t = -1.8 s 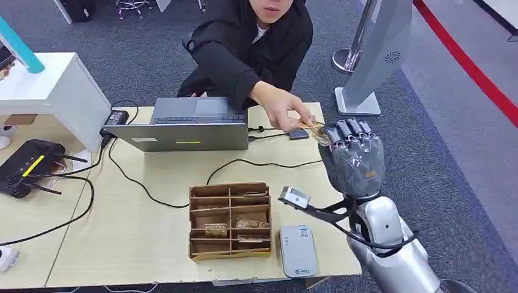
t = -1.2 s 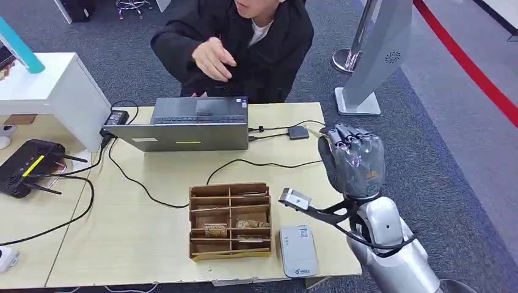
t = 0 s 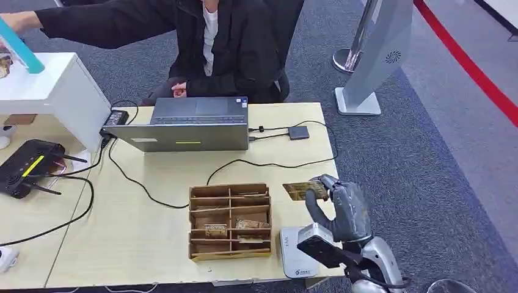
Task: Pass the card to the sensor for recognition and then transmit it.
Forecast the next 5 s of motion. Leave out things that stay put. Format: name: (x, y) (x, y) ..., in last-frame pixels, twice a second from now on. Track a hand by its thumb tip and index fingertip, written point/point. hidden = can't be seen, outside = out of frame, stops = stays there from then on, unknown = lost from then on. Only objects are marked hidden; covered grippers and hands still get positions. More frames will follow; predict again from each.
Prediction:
yellow patterned card: (304, 191) (301, 213) (299, 225) (295, 239) (297, 242) (298, 245) (299, 248) (301, 247) (302, 246) (304, 245) (308, 243)
robot hand: (310, 193)/(316, 180) (308, 213)/(313, 201) (305, 226)/(311, 213) (301, 240)/(308, 227) (303, 243)/(308, 230) (305, 247)/(309, 234) (307, 250)/(310, 237) (306, 248)/(310, 236) (305, 246)/(311, 234) (308, 244)/(312, 232) (311, 241)/(315, 229)
human hand on the left: outside (151, 33)/(152, 40) (163, 29)/(167, 38) (188, 23)/(171, 24) (185, 33)/(173, 36) (181, 43)/(175, 48) (178, 53)/(177, 60) (170, 49)/(170, 57) (163, 45)/(163, 53) (175, 51)/(174, 60) (190, 57)/(186, 69)
human hand on the right: (172, 88)/(174, 94) (176, 85)/(179, 92) (188, 86)/(191, 91) (202, 90)/(203, 95) (201, 91)/(203, 96) (201, 93)/(204, 96) (201, 94)/(204, 97) (188, 89)/(190, 95) (175, 85)/(177, 92) (189, 90)/(191, 96) (207, 96)/(209, 100)

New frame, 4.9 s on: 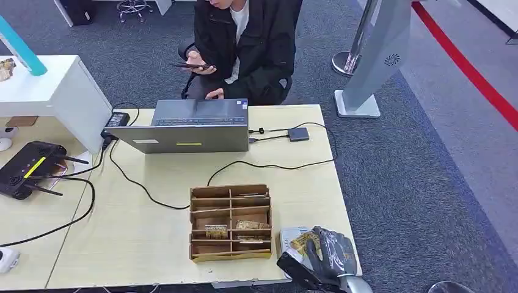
yellow patterned card: (307, 244) (313, 236) (322, 223) (326, 210) (325, 195) (305, 153) (284, 105) (279, 90) (261, 89) (243, 88) (237, 88)
robot hand: (310, 242)/(314, 231) (316, 235)/(320, 224) (322, 227)/(324, 214) (326, 214)/(329, 203) (326, 200)/(329, 189) (309, 158)/(310, 148) (290, 113)/(288, 102) (285, 100)/(279, 86) (289, 113)/(284, 84) (293, 125)/(290, 81) (293, 132)/(293, 81)
human hand on the left: (189, 57)/(185, 68) (192, 58)/(191, 72) (166, 54)/(168, 73) (155, 48)/(158, 69) (156, 45)/(157, 63) (177, 48)/(177, 55) (178, 51)/(172, 57) (170, 53)/(163, 60) (173, 56)/(167, 63) (175, 58)/(171, 65) (181, 60)/(177, 66)
human hand on the right: (206, 96)/(209, 100) (209, 96)/(211, 100) (189, 91)/(189, 97) (183, 78)/(182, 86) (198, 70)/(198, 80) (252, 91)/(266, 102) (265, 106)/(272, 117) (250, 99)/(256, 111) (243, 93)/(244, 102) (237, 87)/(233, 93) (233, 87)/(229, 93)

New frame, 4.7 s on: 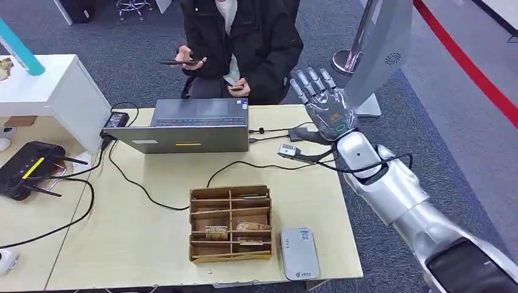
yellow patterned card: (236, 87) (238, 89) (229, 87) (213, 87) (209, 87) (206, 87) hidden (234, 89) hidden hidden hidden
robot hand: (295, 130)/(292, 80) (291, 134)/(294, 81) (274, 155)/(284, 93) (287, 203)/(315, 123) (290, 210)/(317, 130) (293, 216)/(320, 134) (281, 236)/(296, 152) (252, 250)/(268, 173) (246, 241)/(251, 174) (245, 227)/(237, 172) (245, 219)/(228, 170)
human hand on the left: (176, 59)/(172, 66) (184, 60)/(180, 66) (180, 60)/(177, 66) (171, 53)/(167, 59) (167, 52)/(162, 57) (166, 49)/(160, 55) (171, 56)/(170, 63) (175, 65)/(176, 73) (171, 69)/(174, 77) (165, 72)/(171, 80) (161, 74)/(168, 81)
human hand on the right: (235, 84)/(228, 90) (232, 89)/(230, 95) (223, 87)/(221, 92) (206, 87)/(206, 92) (203, 84)/(204, 91) (204, 86)/(204, 91) (221, 88)/(218, 93) (230, 86)/(225, 93) (223, 89)/(223, 97) (212, 94)/(218, 102) (206, 96)/(215, 104)

